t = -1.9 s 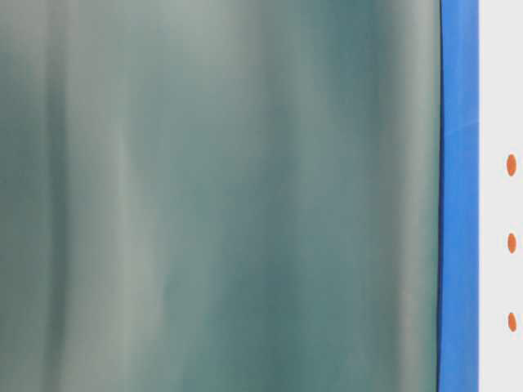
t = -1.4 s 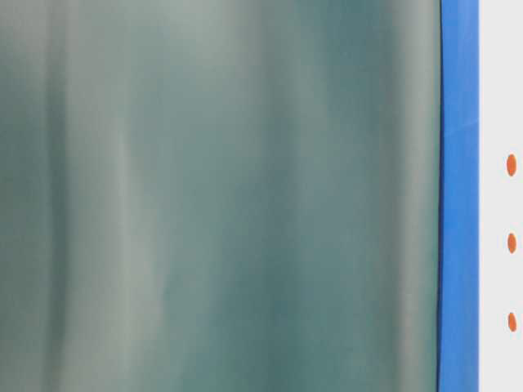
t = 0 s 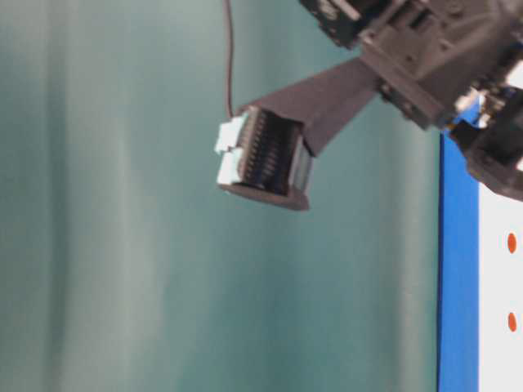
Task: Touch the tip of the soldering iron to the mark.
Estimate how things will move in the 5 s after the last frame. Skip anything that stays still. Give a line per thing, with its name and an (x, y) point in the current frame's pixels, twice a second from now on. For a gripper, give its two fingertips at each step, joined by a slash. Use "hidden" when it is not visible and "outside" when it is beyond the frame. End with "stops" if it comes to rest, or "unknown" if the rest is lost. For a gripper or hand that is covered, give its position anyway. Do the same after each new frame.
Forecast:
red-handled soldering iron: hidden hidden hidden hidden hidden (378, 216) (356, 225) (338, 205) (332, 193) (355, 157) (368, 136)
black robot gripper: outside outside outside outside outside (412, 181)/(403, 194) (384, 194)/(376, 204) (361, 182)/(354, 189) (351, 173)/(345, 178) (371, 136)/(365, 142) (383, 114)/(377, 120)

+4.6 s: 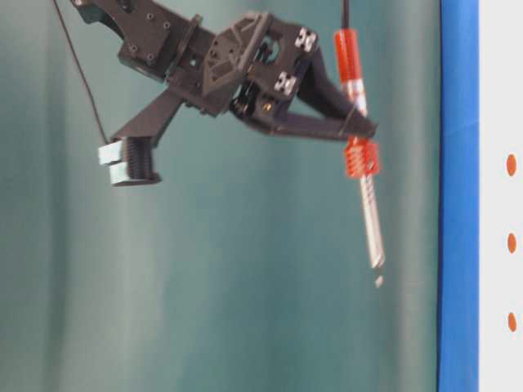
red-handled soldering iron: (360, 149) (370, 133) (377, 121) (379, 124) (400, 137) (458, 182) (472, 184) (478, 184) (478, 184) (476, 184) (454, 183)
black robot gripper: (376, 127)/(369, 133) (384, 110)/(378, 116) (391, 97)/(386, 103) (393, 99)/(387, 106) (414, 113)/(409, 120) (473, 163)/(467, 167) (488, 162)/(482, 167) (494, 162)/(487, 167) (494, 162)/(487, 167) (492, 162)/(485, 167) (471, 161)/(464, 166)

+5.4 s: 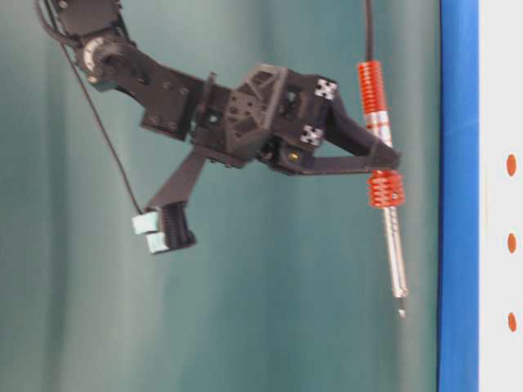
red-handled soldering iron: (385, 180) (382, 157) (379, 124) (376, 96) (389, 97) (434, 102) (473, 105) (475, 105) (476, 105) (464, 107) (405, 108)
black robot gripper: (400, 158)/(395, 163) (397, 133)/(391, 139) (393, 100)/(388, 106) (391, 69)/(385, 78) (404, 71)/(398, 79) (449, 75)/(442, 82) (487, 78)/(481, 85) (490, 79)/(484, 86) (492, 79)/(485, 86) (479, 81)/(473, 88) (419, 82)/(413, 89)

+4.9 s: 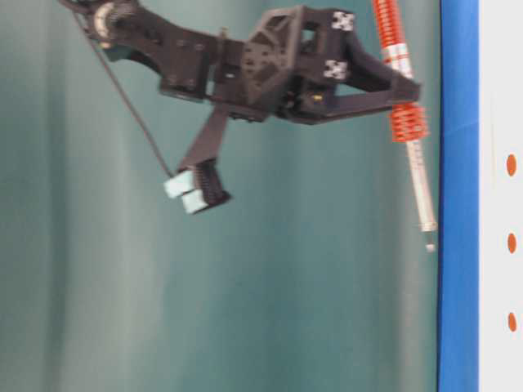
red-handled soldering iron: (407, 114) (398, 78) (388, 41) (384, 25) (390, 26) (440, 28) (470, 32) (473, 32) (461, 34) (429, 39) (395, 44)
black robot gripper: (421, 89)/(414, 96) (411, 51)/(405, 59) (401, 14)/(396, 23) (397, 0)/(392, 7) (403, 0)/(398, 8) (452, 2)/(446, 10) (483, 4)/(478, 13) (488, 3)/(482, 12) (475, 5)/(469, 14) (443, 10)/(436, 19) (409, 14)/(402, 24)

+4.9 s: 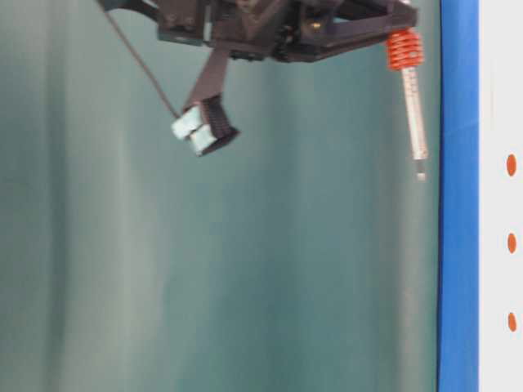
red-handled soldering iron: (404, 42) (362, 48) (373, 39) (398, 26) (424, 12) (448, 41) (469, 199) (472, 314) hidden hidden hidden
black robot gripper: (418, 13)/(411, 22) (376, 19)/(371, 29) outside outside outside (494, 8)/(482, 21) (510, 153)/(495, 161) (516, 276)/(501, 278) outside outside outside

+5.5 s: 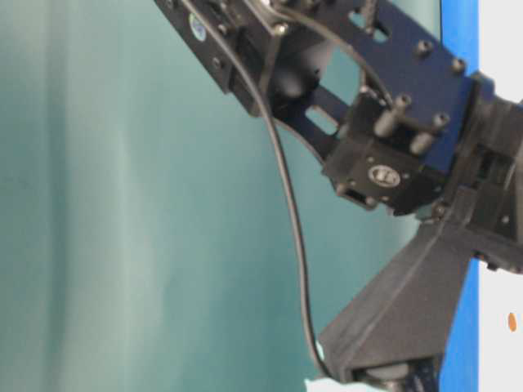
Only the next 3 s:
black robot gripper: outside outside (521, 194)/(486, 198) (474, 207)/(451, 210) (418, 218)/(409, 220) (329, 113)/(313, 118) outside

